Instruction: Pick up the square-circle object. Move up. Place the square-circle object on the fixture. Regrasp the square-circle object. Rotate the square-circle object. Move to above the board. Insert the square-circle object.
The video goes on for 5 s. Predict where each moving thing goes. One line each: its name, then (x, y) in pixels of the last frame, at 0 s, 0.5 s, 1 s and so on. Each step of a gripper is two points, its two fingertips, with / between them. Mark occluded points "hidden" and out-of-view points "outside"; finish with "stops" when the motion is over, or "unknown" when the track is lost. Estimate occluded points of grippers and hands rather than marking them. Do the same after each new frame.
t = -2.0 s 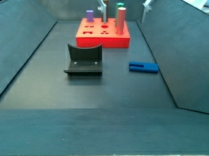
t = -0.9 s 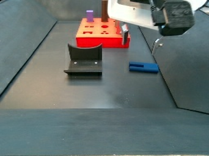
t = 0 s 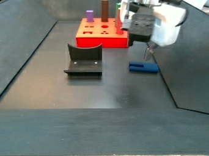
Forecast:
blue two-pronged square-circle peg: (144, 67) (144, 67) (144, 67) (144, 67) (144, 67) (144, 67) (145, 69) (146, 65) (146, 60) (146, 55) (150, 42)
gripper: (130, 46)/(146, 58) (133, 50)/(141, 62) (135, 50)/(138, 63) (136, 60)/(137, 73) (138, 60)/(137, 74) (137, 62)/(138, 76) (139, 66)/(139, 72) (138, 66)/(139, 72) (137, 61)/(137, 67) (139, 51)/(140, 57) (142, 39)/(142, 45)

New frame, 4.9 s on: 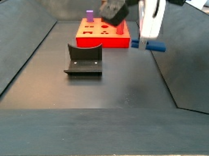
blue two-pronged square-circle peg: (149, 46) (154, 29) (152, 19) (134, 17) (120, 17) (106, 17) (95, 16) (90, 16) (86, 23) (85, 38) (85, 53)
gripper: (141, 42)/(141, 48) (145, 28)/(146, 33) (142, 17)/(144, 22) (126, 17)/(131, 21) (111, 17)/(119, 21) (97, 18)/(108, 21) (88, 19)/(101, 22) (83, 20)/(96, 20) (77, 23)/(91, 22) (80, 42)/(91, 42) (80, 59)/(90, 58)

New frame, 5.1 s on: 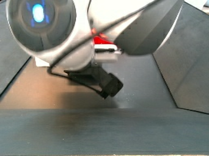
gripper: (79, 61)/(90, 61) (72, 62)/(95, 61) (68, 47)/(94, 46) (66, 29)/(93, 27) (68, 6)/(95, 4) (68, 7)/(95, 3) (68, 8)/(96, 4) (68, 6)/(97, 4) (68, 4)/(97, 3) (69, 9)/(98, 7) (73, 31)/(99, 29)

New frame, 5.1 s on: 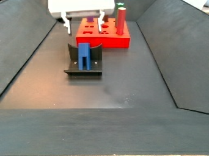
blue two-pronged square-circle peg: (84, 56) (85, 56) (86, 56) (89, 53) (99, 43) (117, 26) (136, 7) (135, 3) (134, 6) (135, 7) (136, 7)
gripper: (73, 34)/(99, 32) (75, 49)/(98, 48) (74, 52)/(97, 51) (83, 54)/(93, 54) (94, 42)/(105, 41) (112, 23)/(125, 22) (131, 0)/(145, 0) outside (128, 1)/(141, 2) outside/(143, 2) outside/(141, 2)

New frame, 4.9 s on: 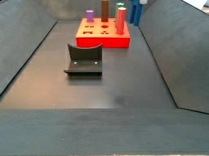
blue two-pronged square-circle peg: (136, 7) (136, 7) (136, 7) (136, 6) (136, 6) (136, 6) (136, 6) (135, 19) (134, 32) (132, 44) (131, 51)
gripper: outside/(141, 2) outside/(139, 3) outside/(137, 2) outside/(134, 2) (140, 0)/(132, 2) (142, 1)/(130, 1) (143, 1)/(130, 1) (142, 13)/(129, 13) (139, 30)/(127, 30) (136, 43)/(125, 43) (134, 51)/(124, 51)

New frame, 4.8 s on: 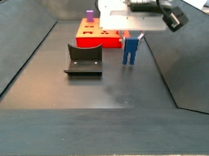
gripper: (135, 49)/(124, 49) (140, 51)/(117, 51) (140, 51)/(117, 51) (140, 51)/(117, 51) (140, 50)/(117, 50) (144, 33)/(119, 33) (144, 30)/(121, 32) (141, 29)/(123, 34) (138, 27)/(127, 36) (134, 27)/(132, 37) (129, 27)/(137, 37)

